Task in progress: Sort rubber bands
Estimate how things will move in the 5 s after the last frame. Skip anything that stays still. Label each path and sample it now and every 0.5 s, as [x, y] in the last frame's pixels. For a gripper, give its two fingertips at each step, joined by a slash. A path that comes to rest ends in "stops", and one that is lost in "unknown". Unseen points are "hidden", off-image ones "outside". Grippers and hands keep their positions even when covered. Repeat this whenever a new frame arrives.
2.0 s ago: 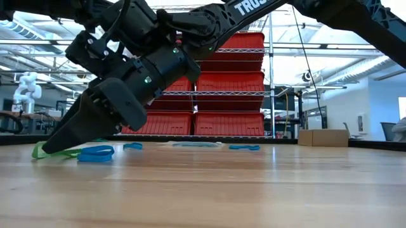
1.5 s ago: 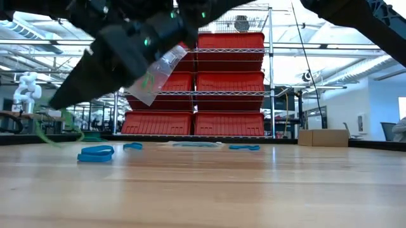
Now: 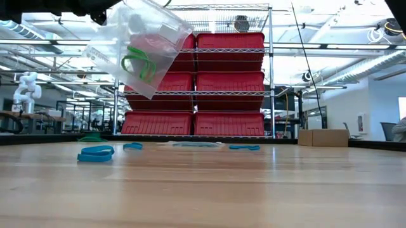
green rubber band: hidden hidden hidden hidden hidden [140, 74] [138, 84] [138, 114] [171, 141] [195, 144] [192, 151]
clear zipper bag with green bands: [138, 47] [139, 47] [139, 47] [140, 50] [141, 52] [141, 57] [140, 67] [149, 92] [187, 120] [209, 118] [204, 148]
robot's left gripper: outside outside outside outside [131, 0]/[131, 0] [132, 5]/[132, 5] [138, 22]/[138, 22] [154, 48]/[154, 48] [201, 82]/[201, 82] [226, 79]/[224, 77] [217, 90]/[216, 89]
robot's right gripper: outside outside outside [148, 6]/[148, 6] [147, 14]/[149, 18] [169, 25]/[170, 26] [193, 55]/[193, 55] [232, 92]/[232, 92] [246, 92]/[246, 92] [264, 75]/[264, 75] [276, 105]/[276, 105]

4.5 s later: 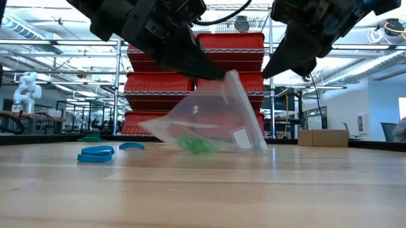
green rubber band: [195, 144] [192, 151] [192, 151] [172, 149] [168, 149] [184, 154] [192, 152] [195, 150] [198, 150] [201, 151] [218, 151]
clear zipper bag with green bands: [209, 118] [204, 148] [204, 148] [198, 149] [201, 150] [215, 156] [227, 151] [230, 150] [231, 150] [235, 149] [249, 140]
robot's left gripper: [226, 79]/[224, 77] [217, 90]/[216, 89] [201, 117]/[201, 117] [189, 137]/[189, 137] [177, 150]/[177, 150] [176, 152]/[176, 152] [189, 142]/[189, 142] [191, 138]/[191, 138] [192, 135]/[192, 135] [197, 128]/[197, 128] [202, 101]/[202, 101]
robot's right gripper: [264, 75]/[264, 75] [276, 105]/[276, 105] [271, 154]/[271, 154] [230, 143]/[230, 143] [261, 126]/[261, 126] [300, 157]/[300, 157] [288, 155]/[288, 155] [268, 130]/[269, 130] [252, 133]/[261, 142] [246, 147]/[249, 150] [229, 118]/[229, 118]

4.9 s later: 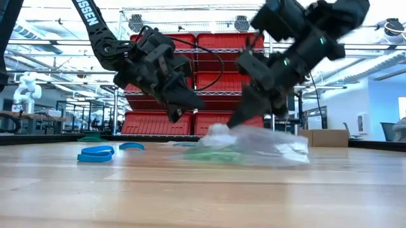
green rubber band: [214, 155] [233, 136] [242, 129] [247, 125] [244, 125] [242, 127] [243, 129] [241, 130] [230, 130] [236, 130] [239, 130]
clear zipper bag with green bands: [247, 146] [255, 118] [262, 107] [266, 100] [264, 101] [264, 103] [264, 103] [260, 104] [250, 106] [254, 104] [256, 103]
robot's left gripper: [204, 105]/[204, 105] [214, 77]/[210, 69] [224, 68]/[218, 59] [226, 68]/[221, 58] [225, 63]/[224, 61] [226, 66]/[225, 66] [226, 68]/[226, 68] [226, 66]/[226, 66] stops
robot's right gripper: [229, 127]/[229, 127] [229, 76]/[229, 76] [243, 62]/[243, 62] [238, 51]/[238, 51] [237, 50]/[237, 50] [237, 46]/[238, 48] [225, 51]/[230, 57] [227, 57]/[227, 57] [237, 64]/[238, 64] [257, 60]/[257, 60] [245, 50]/[248, 54]

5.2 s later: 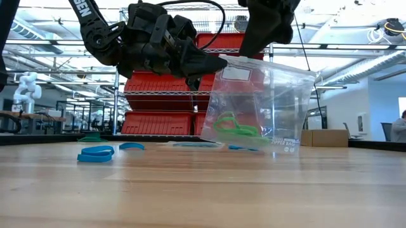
green rubber band: [239, 130] [240, 131] [241, 133] [241, 134] [241, 134] [242, 136] [243, 139] [244, 141] [252, 140] [262, 138] [263, 142]
clear zipper bag with green bands: [257, 103] [255, 104] [256, 106] [256, 106] [256, 106] [255, 108] [254, 111] [253, 115] [259, 116] [267, 116] [271, 125]
robot's left gripper: [227, 64]/[227, 64] [227, 65]/[227, 65] [226, 67]/[226, 67] [226, 66]/[226, 66] [226, 67]/[226, 67] [226, 67]/[226, 67] [227, 70]/[227, 70] [226, 82]/[226, 82] [226, 82]/[226, 82] [225, 83]/[225, 81] [201, 66]/[201, 63]
robot's right gripper: [242, 54]/[246, 59] [242, 63]/[243, 66] [258, 69]/[258, 69] [286, 75]/[286, 75] [302, 78]/[302, 78] [310, 79]/[310, 79] [301, 58]/[301, 61] [267, 76]/[267, 78] [256, 94]/[255, 94] [269, 80]/[269, 80] [269, 109]/[269, 109]

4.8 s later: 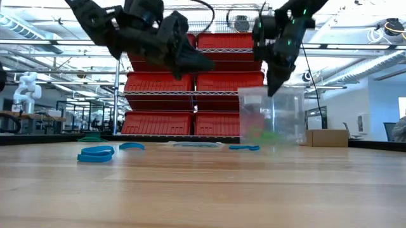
green rubber band: [268, 137] [262, 143] [257, 143] stops
clear zipper bag with green bands: [271, 117] [270, 135] [265, 142] stops
empty clear zipper bag: hidden hidden hidden hidden hidden hidden [22, 149] [54, 149] [62, 149] [62, 149] [66, 149]
wide blue rubber band: [96, 153] [96, 153] [96, 153] [96, 153] [96, 153] [96, 153] [96, 153] [108, 154] stops
robot's left gripper: [214, 68]/[214, 64] [186, 79]/[187, 78] [165, 98]/[166, 98] [132, 91]/[132, 91] [50, 107]/[50, 107] outside [61, 159]/[61, 159] [150, 135]/[150, 135] [129, 104]/[129, 104] [32, 116]/[32, 116] [8, 154]/outside
robot's right gripper: [269, 95]/[269, 95] [265, 132]/[265, 132] [257, 128]/[258, 128] [252, 103]/[252, 104] [234, 120]/[234, 120] [246, 126]/[246, 126] [254, 102]/[254, 102] [269, 93]/[269, 93] [278, 91]/[278, 91] stops

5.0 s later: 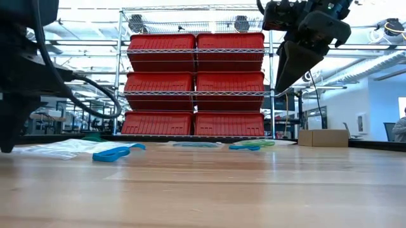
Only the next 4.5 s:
empty clear zipper bag: [66, 149] [72, 148] [100, 117] [165, 86] [185, 78] [189, 81] [190, 74] [200, 51] [211, 27] [208, 14]
robot's left gripper: [8, 154]/outside [18, 155]/[16, 156] [58, 107]/[58, 107] [136, 55]/[136, 55] [151, 54]/[151, 54] [157, 53]/[157, 53] [160, 51]/[160, 51] [155, 24]/[155, 24] [155, 3]/[155, 2] outside
robot's right gripper: [278, 90]/[278, 90] [278, 90]/[278, 90] [268, 80]/[268, 80] [221, 45]/[221, 45] [204, 9]/[206, 19] [196, 32]/[198, 39] [193, 29]/[193, 29] [203, 4]/[203, 4] outside outside

